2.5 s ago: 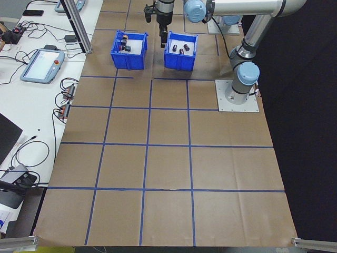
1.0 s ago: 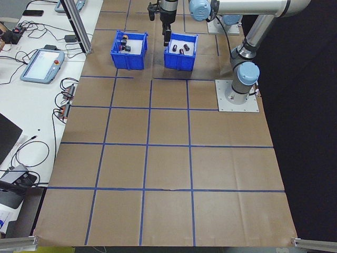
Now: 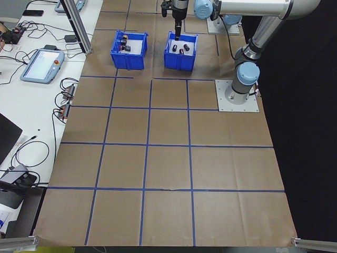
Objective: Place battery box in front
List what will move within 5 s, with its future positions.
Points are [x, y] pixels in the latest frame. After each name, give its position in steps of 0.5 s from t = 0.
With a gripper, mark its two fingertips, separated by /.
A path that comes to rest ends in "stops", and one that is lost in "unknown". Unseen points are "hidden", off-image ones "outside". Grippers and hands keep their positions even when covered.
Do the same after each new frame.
blue bin with batteries: [181, 51] [181, 51] [181, 51] [181, 51] [181, 51] [181, 51] [180, 51] [178, 49] [172, 48] [158, 49] [143, 50]
blue bin with push buttons: [129, 50] [129, 50] [129, 50] [129, 50] [129, 50] [129, 50] [128, 48] [125, 38] [125, 27] [133, 17] [141, 6]
robot's left gripper: [176, 41]/[176, 31] [186, 41]/[179, 32] [199, 43]/[188, 38] [203, 46]/[190, 42] [202, 49]/[190, 46] [202, 51]/[191, 48] [196, 51]/[196, 51] [193, 49]/[193, 49] [189, 46]/[189, 46] [175, 52]/[175, 52] [158, 52]/[158, 52]
robot's right gripper: outside [150, 10]/[139, 6] [146, 26]/[133, 24] [146, 38]/[133, 38] [148, 43]/[136, 44] [147, 48]/[141, 49] [145, 48]/[144, 48] [140, 40]/[140, 40] [136, 22]/[135, 22] [142, 2]/[141, 2] outside

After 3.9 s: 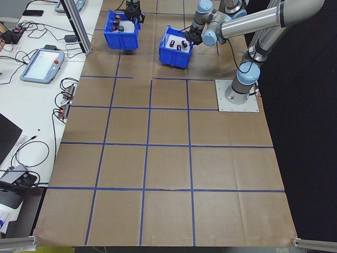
blue bin with batteries: [176, 47] [162, 49] [148, 50] [136, 50] [134, 49] [132, 48] stops
blue bin with push buttons: [122, 31] [131, 20] [139, 10] [148, 2] [157, 2] [167, 2] [173, 6] [175, 15] [178, 24] [178, 34] [177, 42]
robot's left gripper: [191, 46]/[191, 46] [180, 50]/[180, 50] [163, 53]/[163, 53] [151, 47]/[151, 47] [147, 44]/[147, 44] [146, 44]/[146, 44] [152, 44]/[140, 42] [149, 46]/[137, 42] [149, 40]/[139, 32] [151, 43]/[146, 33] [153, 42]/[155, 32]
robot's right gripper: [136, 28]/[136, 27] [139, 7]/[139, 7] outside outside outside [180, 2]/[179, 3] [184, 6]/[183, 6] [186, 11]/[185, 11] [189, 19]/[188, 19] [189, 33]/[188, 33] [195, 37]/[184, 37]

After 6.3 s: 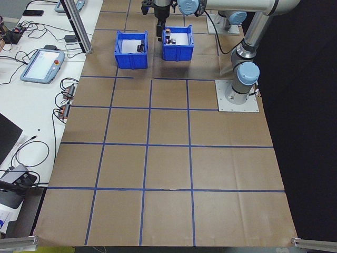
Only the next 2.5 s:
robot's right gripper: [186, 16]/[174, 14] [175, 3]/outside outside outside stops

